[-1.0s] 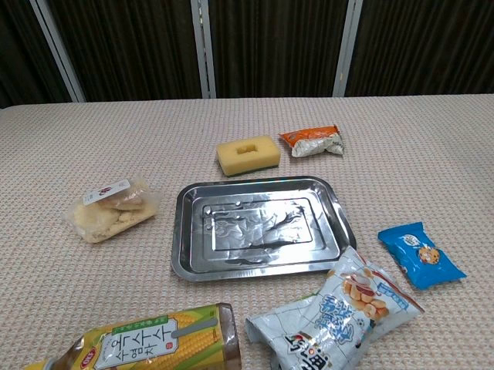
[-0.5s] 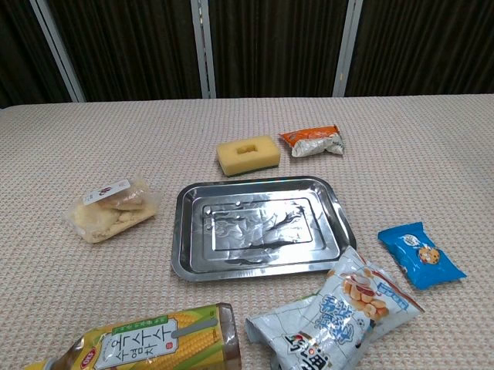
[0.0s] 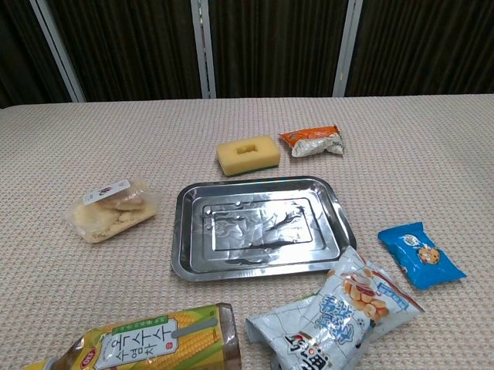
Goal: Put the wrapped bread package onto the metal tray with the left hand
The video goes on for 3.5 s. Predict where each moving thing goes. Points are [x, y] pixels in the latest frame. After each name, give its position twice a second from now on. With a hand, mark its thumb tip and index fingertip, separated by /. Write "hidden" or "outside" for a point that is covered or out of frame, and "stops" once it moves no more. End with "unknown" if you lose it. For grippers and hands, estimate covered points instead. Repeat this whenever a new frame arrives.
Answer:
wrapped bread package: [113, 210] [113, 210] [113, 210] [113, 210] [115, 199] [159, 152] [223, 181] [239, 227]
left robot hand: outside outside [54, 210]/[93, 149] [95, 241]/[132, 184] [107, 212]/[123, 173] [152, 166]/[168, 126] [203, 180]/[227, 120] [208, 202]/[243, 115]

